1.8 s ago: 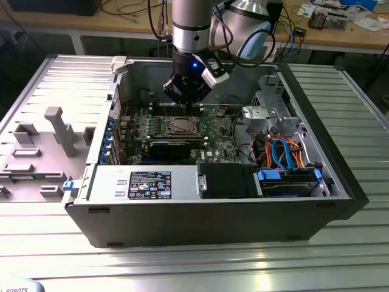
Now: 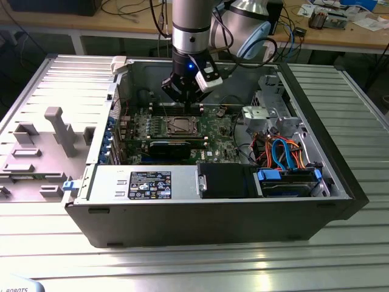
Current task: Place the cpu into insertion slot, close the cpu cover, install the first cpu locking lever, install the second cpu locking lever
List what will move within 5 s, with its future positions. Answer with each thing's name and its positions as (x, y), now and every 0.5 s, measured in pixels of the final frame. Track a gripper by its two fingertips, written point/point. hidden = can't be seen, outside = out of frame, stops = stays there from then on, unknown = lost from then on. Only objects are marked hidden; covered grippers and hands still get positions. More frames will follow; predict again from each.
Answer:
gripper: (186, 120)/(186, 120) (186, 120)/(185, 120) (185, 119)/(185, 119) (180, 119)/(180, 119) (177, 119)/(177, 119) (174, 119)/(173, 119) (170, 119)/(170, 119) (166, 119)/(166, 119) (162, 119)/(161, 119) (158, 118)/(157, 118) (155, 118)/(154, 118)

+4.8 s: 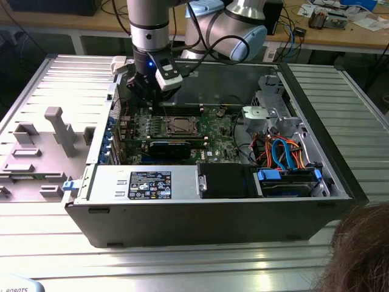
gripper: (156, 118)/(156, 118) (153, 118)/(152, 118) (150, 118)/(150, 118) (147, 118)/(147, 118) (147, 118)/(146, 118) (152, 118)/(152, 118) (155, 117)/(154, 117) (153, 114)/(153, 114) (152, 111)/(151, 111) (152, 108)/(152, 108) (155, 108)/(154, 108)

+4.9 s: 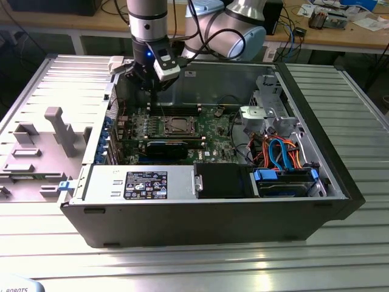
metal CPU locking lever: (162, 108) (164, 108) (170, 109) (176, 111) stops
gripper: (154, 108)/(153, 108) (159, 108)/(159, 108) (162, 108)/(162, 108) (162, 108)/(162, 108) (163, 111)/(162, 111) (163, 111)/(163, 111) (163, 112)/(163, 112) (163, 113)/(163, 113) (164, 115)/(164, 115) stops

